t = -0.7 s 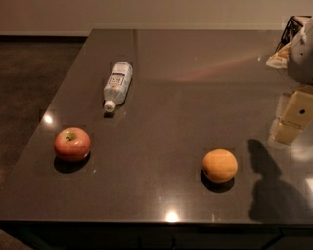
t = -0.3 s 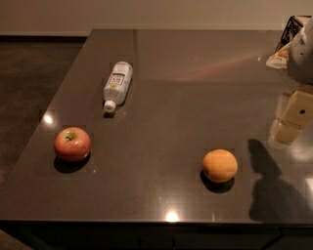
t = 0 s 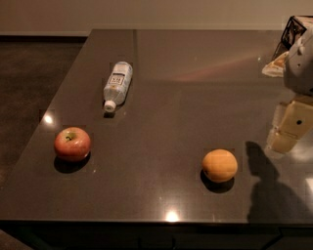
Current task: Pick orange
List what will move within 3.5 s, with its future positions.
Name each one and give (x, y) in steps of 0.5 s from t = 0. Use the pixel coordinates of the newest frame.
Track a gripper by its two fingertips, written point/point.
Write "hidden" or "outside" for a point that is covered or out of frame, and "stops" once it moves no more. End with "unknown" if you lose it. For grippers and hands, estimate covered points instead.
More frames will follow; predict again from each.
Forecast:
orange: (220, 166) (220, 166) (220, 166) (220, 166) (220, 166) (219, 165) (217, 156) (215, 148)
robot gripper: (263, 72)/(271, 155) (247, 95)/(256, 180) (232, 112)/(243, 199) (219, 125)/(233, 207) (212, 132)/(224, 201) (208, 146)/(214, 185) (205, 138)/(211, 175) (202, 130)/(209, 166)

